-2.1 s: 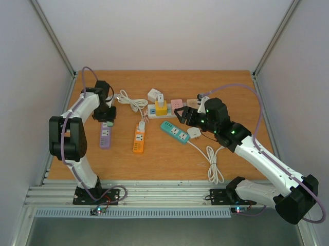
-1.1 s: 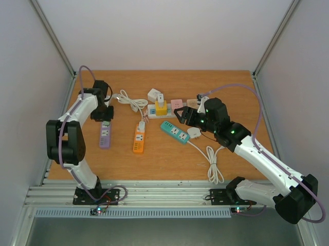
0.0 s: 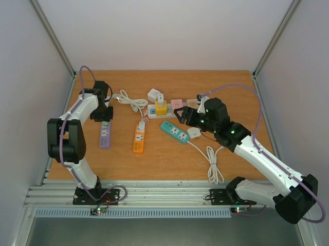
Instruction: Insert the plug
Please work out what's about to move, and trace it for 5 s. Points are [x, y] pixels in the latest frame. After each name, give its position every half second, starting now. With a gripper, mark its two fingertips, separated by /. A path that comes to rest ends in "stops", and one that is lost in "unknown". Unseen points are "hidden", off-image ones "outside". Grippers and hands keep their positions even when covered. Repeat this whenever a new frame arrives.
robot's left gripper: [103, 121]/[108, 121] [106, 122]/[111, 122] [106, 123]/[111, 123] [106, 123]/[112, 123] [99, 106]/[116, 103] [95, 108]/[114, 104] [107, 117]/[123, 112] [130, 91]/[144, 88] [146, 86]/[161, 89] [148, 94]/[157, 97] [147, 90]/[157, 93]
robot's right gripper: [173, 114]/[184, 111] [173, 114]/[184, 111] [173, 115]/[184, 111] [173, 116]/[184, 113] [172, 110]/[186, 106] [156, 94]/[171, 84] [152, 100]/[163, 87] [156, 99]/[170, 88] [158, 100]/[173, 89] [159, 102]/[174, 92] [163, 101]/[179, 91]

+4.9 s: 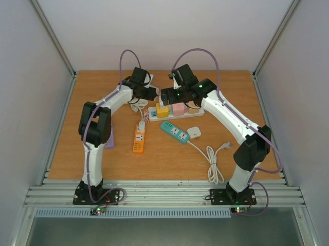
white cube socket adapter: [155, 92] [163, 82] [164, 90] [165, 98] [164, 103] [163, 104] [159, 106] [155, 107] [152, 108] [148, 110] [146, 112]
robot's left gripper: [147, 93]/[156, 95] [155, 84]/[163, 86] [159, 95]/[163, 103] [161, 96]/[164, 107] [159, 99]/[163, 110] [151, 94]/[158, 110] [147, 90]/[153, 102] [153, 103]/[152, 108] [152, 108]/[152, 109] [140, 109]/[146, 108] [140, 113]/[145, 110]
robot's right gripper: [162, 101]/[177, 91] [174, 98]/[192, 89] [167, 106]/[182, 98] [162, 107]/[174, 103] [160, 103]/[169, 102] [161, 105]/[169, 101] [162, 111]/[163, 101] [158, 111]/[156, 102] [158, 113]/[156, 100] [152, 128]/[158, 105] [141, 126]/[147, 106]

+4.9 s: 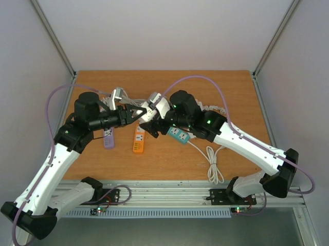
white cube socket adapter: [146, 112] [144, 113] [146, 122] [139, 122] [149, 128] [163, 130] [173, 128] [174, 127] [173, 128] stops
robot's left gripper: [140, 112]/[145, 110] [140, 114]/[145, 111] [143, 121]/[148, 117] [134, 117]/[142, 115] [141, 124]/[151, 128] [164, 125]/[173, 132] [173, 122]/[181, 128] [173, 121]/[182, 127] [172, 122]/[181, 127] [171, 123]/[180, 129] [170, 124]/[179, 130]
robot's right gripper: [142, 129]/[149, 107] [141, 126]/[145, 110] [145, 136]/[145, 120] [149, 131]/[156, 109] [181, 115]/[200, 108] [192, 125]/[211, 123] [196, 124]/[215, 122] [200, 126]/[220, 124] [199, 126]/[219, 125] [199, 127]/[219, 125] [201, 126]/[222, 125]

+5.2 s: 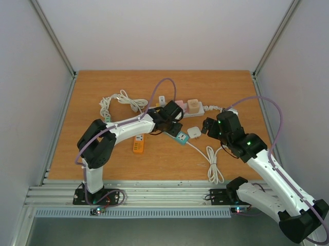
teal power strip: [174, 134] [175, 132] [176, 132] [172, 133] [169, 133] stops
flat white plug adapter: [194, 132] [194, 132] [195, 132] [195, 132] [195, 132] [195, 132] [195, 132] [195, 132] [195, 132] [196, 130] [193, 124]
robot's left gripper: [170, 124]/[178, 130] [170, 125]/[179, 130] [170, 124]/[179, 130] [163, 126]/[172, 131] [163, 125]/[174, 130] [153, 123]/[170, 132] [137, 122]/[155, 130] [133, 125]/[151, 132] [134, 126]/[152, 133] [135, 128]/[153, 134] [139, 125]/[156, 129]
robot's right gripper: [202, 125]/[222, 124] [201, 126]/[221, 125] [201, 129]/[221, 128] [193, 130]/[212, 128] [192, 125]/[211, 124] [193, 124]/[213, 123] [192, 124]/[210, 120] [191, 132]/[206, 126] [188, 137]/[202, 130] [188, 133]/[199, 128] [187, 118]/[200, 116]

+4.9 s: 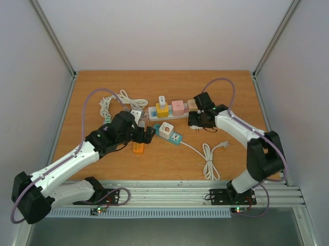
flat white plug adapter: [196, 124] [182, 122] [175, 120] [174, 119] [174, 119] [172, 118] [170, 115] [171, 113] [174, 121] stops
robot's left gripper: [137, 126]/[154, 130] [158, 118]/[169, 120] [169, 124]/[174, 125] [173, 126]/[175, 126] [170, 124]/[176, 126] [169, 119]/[172, 120] [166, 116]/[168, 117] [167, 115]/[168, 117] [169, 122]/[170, 124] stops
robot's right gripper: [188, 123]/[200, 120] [175, 117]/[188, 116] [167, 117]/[180, 117] [167, 116]/[179, 116] [166, 116]/[179, 116] [164, 116]/[176, 114] [162, 115]/[178, 108] [173, 115]/[175, 93] [178, 128]/[174, 110] [176, 131]/[173, 118] [173, 128]/[172, 125]

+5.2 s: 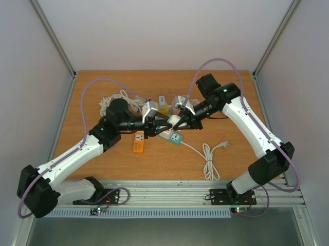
flat white plug adapter: [175, 121] [176, 113] [179, 98] [178, 97] [178, 100] stops
robot's left gripper: [171, 118]/[172, 124] [168, 109]/[172, 117] [147, 110]/[156, 114] [143, 124]/[152, 126] [145, 127]/[153, 128] [145, 128]/[153, 129] [145, 129]/[153, 130] [145, 129]/[154, 130] [145, 129]/[154, 130] [137, 123]/[149, 124] [114, 123]/[133, 122]
robot's right gripper: [173, 128]/[172, 125] [174, 125]/[172, 121] [179, 103]/[178, 100] [179, 102]/[178, 100] [178, 103]/[177, 101] [179, 104]/[177, 102] [178, 105]/[177, 102] [178, 106]/[176, 104] [179, 109]/[175, 100] [178, 104]/[174, 92] [176, 99]/[181, 80]

